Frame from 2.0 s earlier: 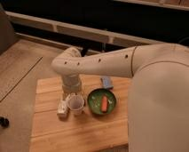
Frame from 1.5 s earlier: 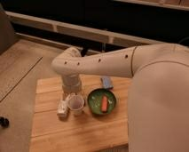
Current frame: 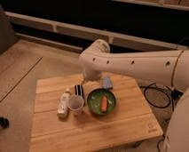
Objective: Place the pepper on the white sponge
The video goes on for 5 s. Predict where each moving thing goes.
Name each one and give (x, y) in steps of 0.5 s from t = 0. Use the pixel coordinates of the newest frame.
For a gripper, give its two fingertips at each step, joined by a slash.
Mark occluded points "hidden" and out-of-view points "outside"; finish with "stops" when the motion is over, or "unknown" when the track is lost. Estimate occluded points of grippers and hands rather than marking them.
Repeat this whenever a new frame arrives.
orange-red pepper: (105, 104) (105, 104) (105, 104) (105, 104) (105, 104) (105, 104) (104, 103) (100, 97) (97, 89) (99, 77) (102, 75)
robot's right gripper: (81, 85)/(99, 84) (84, 89)/(101, 89) (92, 98)/(108, 100) (91, 100)/(107, 102) (90, 102)/(105, 103) (93, 105)/(108, 105) (95, 106)/(105, 107) (99, 105)/(101, 105) (93, 90)/(94, 90) (99, 77)/(100, 76) (100, 76)/(101, 76)

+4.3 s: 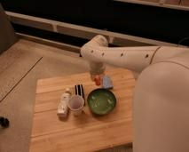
orange-red pepper: (98, 79) (101, 75) (105, 74) (110, 73) (109, 76) (107, 79) (108, 80) stops
robot's right gripper: (96, 80)/(97, 80) (100, 76)/(101, 76) (104, 77)/(106, 77) (108, 73)/(109, 72) (106, 78)/(107, 78) (105, 80)/(106, 80) (103, 82)/(109, 81) (102, 82)/(109, 81) (102, 82)/(109, 81) (102, 82)/(109, 81) (104, 81)/(107, 81)

